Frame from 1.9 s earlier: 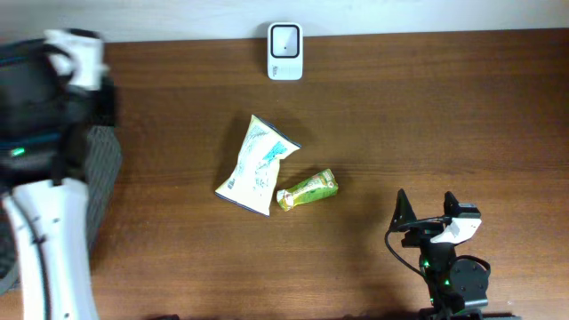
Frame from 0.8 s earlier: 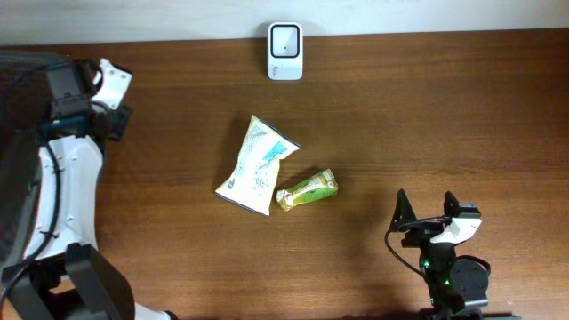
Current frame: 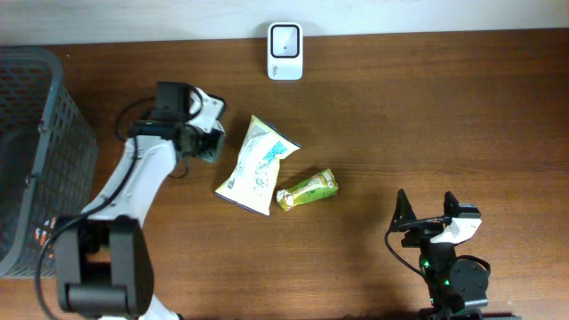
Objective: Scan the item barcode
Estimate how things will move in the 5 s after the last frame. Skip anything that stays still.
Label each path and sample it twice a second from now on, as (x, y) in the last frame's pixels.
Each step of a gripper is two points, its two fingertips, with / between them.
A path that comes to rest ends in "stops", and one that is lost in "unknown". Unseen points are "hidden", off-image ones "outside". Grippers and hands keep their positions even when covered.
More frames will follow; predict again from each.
small orange tissue pack: (52, 236) (52, 236) (52, 236) (52, 236) (52, 237) (32, 225) (33, 202) (111, 190) (190, 179) (205, 177) (205, 177)
robot's left gripper: (214, 142)/(214, 142) (177, 101)/(219, 104) outside outside/(31, 188) (25, 242)/(56, 212) (39, 234)/(43, 231) outside (146, 81)/(146, 81) (201, 148)/(213, 147) (149, 107)/(196, 104) (51, 98)/(110, 95)

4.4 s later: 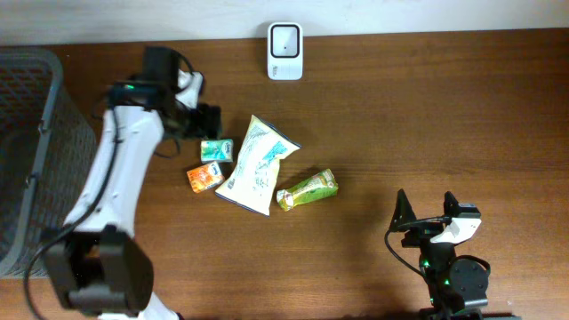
green snack packet: (308, 190) (308, 190) (308, 190) (308, 190) (308, 190) (308, 190) (308, 190) (311, 191) (316, 192) (320, 193) (329, 194)
robot's left gripper: (180, 128)/(219, 127) (57, 98)/(106, 93) (51, 98)/(111, 95) stops
robot's right gripper: (403, 191)/(445, 193) (403, 191)/(445, 193) (403, 191)/(445, 193) (403, 191)/(445, 193) (391, 192)/(432, 186) (382, 192)/(423, 195) (317, 179)/(346, 188) (285, 191)/(312, 208) (325, 183)/(356, 194) (304, 174)/(331, 181) (285, 197)/(311, 202)

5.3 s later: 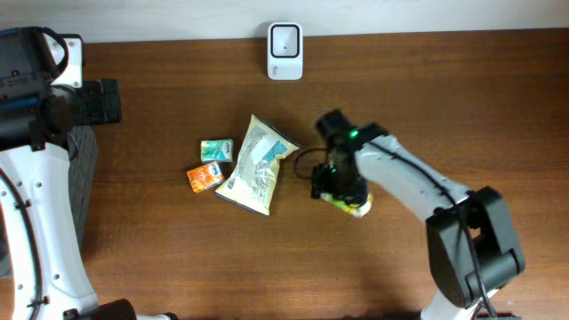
green snack packet: (343, 196) (343, 191) (342, 193) (337, 187) (331, 176) (329, 180) (319, 167) (310, 147) (309, 118) (313, 89) (300, 26)
robot's right gripper: (315, 199)/(343, 202) (350, 174)/(378, 161) (352, 202)/(365, 184) (341, 205)/(349, 199) (332, 178)/(341, 175) (330, 195)/(346, 192) (338, 200)/(338, 199) (312, 160)/(312, 160) (311, 139)/(311, 139) (328, 79)/(329, 79) (313, 38)/(314, 38)

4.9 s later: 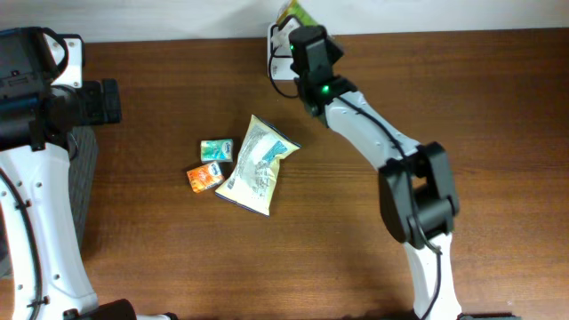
green snack packet: (300, 24) (297, 34) (297, 31) (328, 10) (438, 111) (469, 158) (474, 166) stops
robot's right gripper: (318, 38)/(318, 38) (310, 40)/(310, 40) (310, 35)/(310, 35) (340, 44)/(340, 43) (441, 126)/(442, 127) (462, 165)/(467, 169) (437, 142)/(455, 153) (291, 133)/(308, 132) (251, 146)/(265, 138) (268, 154)/(285, 150) (271, 133)/(287, 129)

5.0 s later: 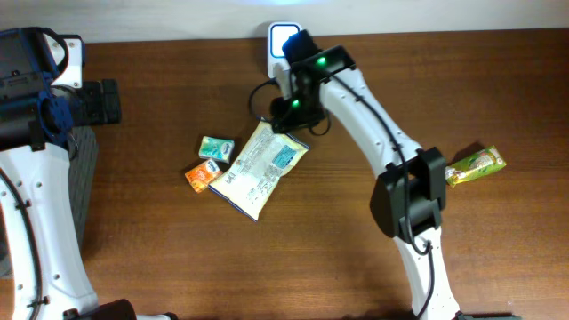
large cream bag with blue label: (259, 170) (259, 170) (258, 170) (257, 170) (257, 171) (282, 161) (299, 162) (292, 166) (284, 167) stops
robot's right gripper: (271, 133)/(287, 129) (233, 155)/(246, 145) (278, 156)/(292, 148) (301, 115)/(317, 109) (270, 152)/(279, 145) (299, 150)/(299, 149) (337, 164)/(340, 164) (322, 180)/(330, 178) (316, 140)/(335, 129) (290, 155)/(304, 136) (292, 160)/(305, 146)

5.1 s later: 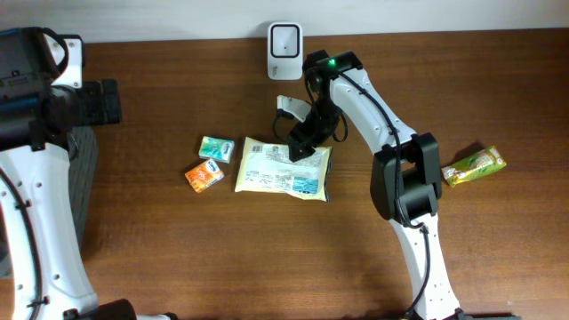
large cream bag with blue label: (284, 169) (284, 169) (284, 169) (284, 169) (283, 169) (281, 171) (279, 172) (281, 155) (289, 124) (301, 94) (309, 93)
robot's right gripper: (292, 159)/(305, 146) (291, 137)/(309, 127) (244, 143)/(268, 138) (275, 153)/(301, 147) (287, 164)/(305, 142) (286, 171)/(297, 159) (288, 166)/(288, 166) (289, 149)/(289, 149) (302, 122)/(302, 122) (319, 96)/(319, 96) (321, 94)/(321, 93)

